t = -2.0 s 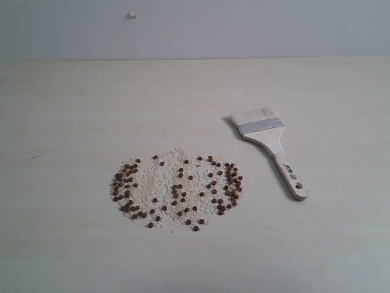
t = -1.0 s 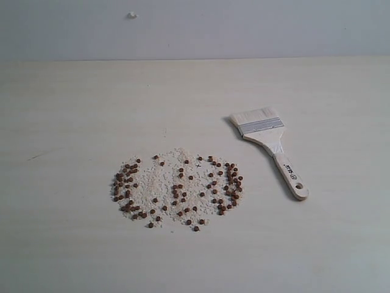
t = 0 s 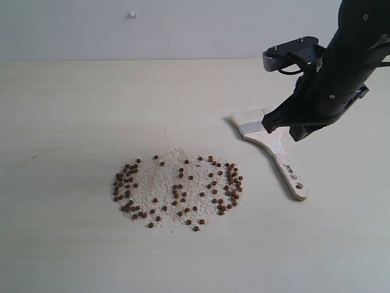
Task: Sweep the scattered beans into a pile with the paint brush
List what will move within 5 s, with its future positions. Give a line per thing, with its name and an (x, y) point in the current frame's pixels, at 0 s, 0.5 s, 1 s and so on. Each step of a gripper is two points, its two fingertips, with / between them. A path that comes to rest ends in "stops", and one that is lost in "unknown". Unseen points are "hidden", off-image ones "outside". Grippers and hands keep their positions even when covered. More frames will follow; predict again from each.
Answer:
wooden paint brush: (271, 146) (271, 146) (271, 146) (271, 146) (271, 146) (271, 146) (270, 146) (268, 145) (267, 140) (273, 121) (290, 109)
robot's right gripper: (295, 135)/(295, 135) (286, 136)/(300, 131) (271, 156)/(291, 149) (264, 153)/(283, 146) (267, 155)/(288, 150) (270, 161)/(291, 156) (269, 164)/(289, 158) (267, 160)/(286, 155) (269, 157)/(283, 153) (275, 132)/(290, 128) (296, 125)/(312, 119)

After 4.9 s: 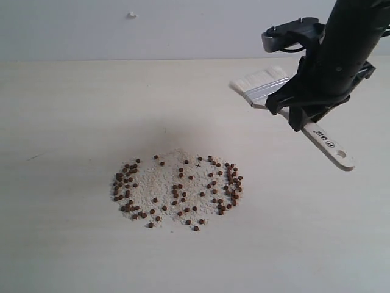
wooden paint brush: (288, 111) (297, 103) (295, 93) (292, 88) (282, 93) (279, 89) (276, 89) (268, 89) (249, 80) (212, 58) (174, 35)
robot's left gripper: outside outside outside (50, 35)/(50, 35) (161, 46)/(160, 59) (201, 58)/(183, 95) (230, 37)/(211, 77) (230, 51)/(217, 72) (238, 60)/(231, 71) (233, 61)/(228, 73) (178, 37)/(183, 46)
robot's right gripper: (293, 125)/(309, 119) (306, 121)/(322, 114) (302, 107)/(318, 100) (302, 107)/(317, 100) (289, 107)/(303, 101) (285, 107)/(300, 101) (277, 106)/(291, 101) (268, 104)/(282, 100) (265, 104)/(278, 99) (252, 62)/(283, 47) outside

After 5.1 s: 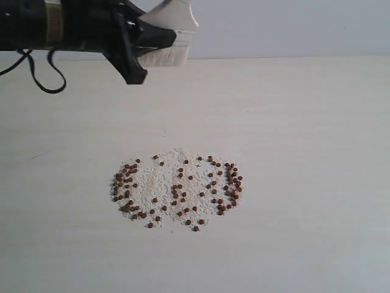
wooden paint brush: (167, 31) (136, 39) (112, 46) (116, 51) (142, 51) (165, 56) (184, 60) (185, 58) (186, 56) (186, 52) (193, 55)
robot's left gripper: (169, 29)/(173, 37) (138, 48)/(140, 51) (122, 50)/(124, 53) (122, 56)/(123, 60) (166, 63)/(168, 68) (180, 69)/(181, 76) (193, 70)/(194, 77) (196, 69)/(197, 76) (196, 67)/(197, 75) (196, 62)/(197, 70) (204, 66)/(205, 74)
robot's right gripper: outside (218, 11)/outside (167, 58)/(186, 38) (197, 23)/(212, 9) (238, 15)/(249, 6) (197, 11)/outside (181, 25)/outside (169, 20)/outside (168, 9)/outside (170, 5)/outside outside

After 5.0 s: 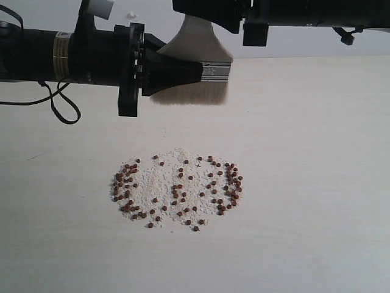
wooden paint brush: (193, 55) (194, 55) (195, 53) (195, 52) (194, 53) (193, 55) (217, 56) (239, 58) (248, 61) (253, 63) (250, 65)
robot's left gripper: (204, 66)/(205, 74) (204, 67)/(205, 75) (204, 67)/(205, 75) (204, 63)/(205, 71) (205, 63)/(206, 71) (205, 65)/(206, 73) (202, 41)/(210, 80) (186, 52)/(187, 52) outside outside outside
robot's right gripper: outside outside outside outside outside outside (174, 1)/outside (234, 7)/(240, 4) (238, 3)/outside (229, 12)/(235, 8) (223, 16)/(228, 12)

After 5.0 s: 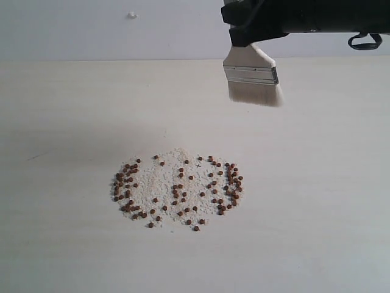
wooden paint brush: (250, 65) (280, 55) (341, 71) (353, 92) (366, 105) (375, 114) (372, 118) (337, 101) (305, 105) (271, 158) (249, 146)
robot's right gripper: (223, 16)/(228, 12) outside (329, 1)/outside (345, 28)/(355, 19) outside outside outside (321, 58)/(330, 55) (295, 53)/(305, 49) (260, 118)/(268, 115) (227, 107)/(234, 105)

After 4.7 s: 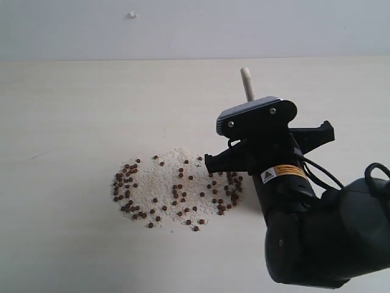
wooden paint brush: (260, 156) (243, 140) (230, 138) (220, 148) (210, 158) (202, 151) (217, 147) (207, 140) (215, 149) (201, 185) (174, 167)
brown beans and white grains: (177, 189) (175, 189) (172, 189) (169, 189) (165, 189) (160, 189) stops
robot's right gripper: (249, 116)/(257, 114) (216, 105)/(224, 103) (250, 90)/(259, 88) (226, 128)/(234, 125) (205, 121)/(213, 121) (209, 100)/(217, 99) (216, 103)/(224, 101) (171, 108)/(178, 105) (229, 118)/(237, 116) (201, 154)/(209, 153) (165, 132)/(174, 131)

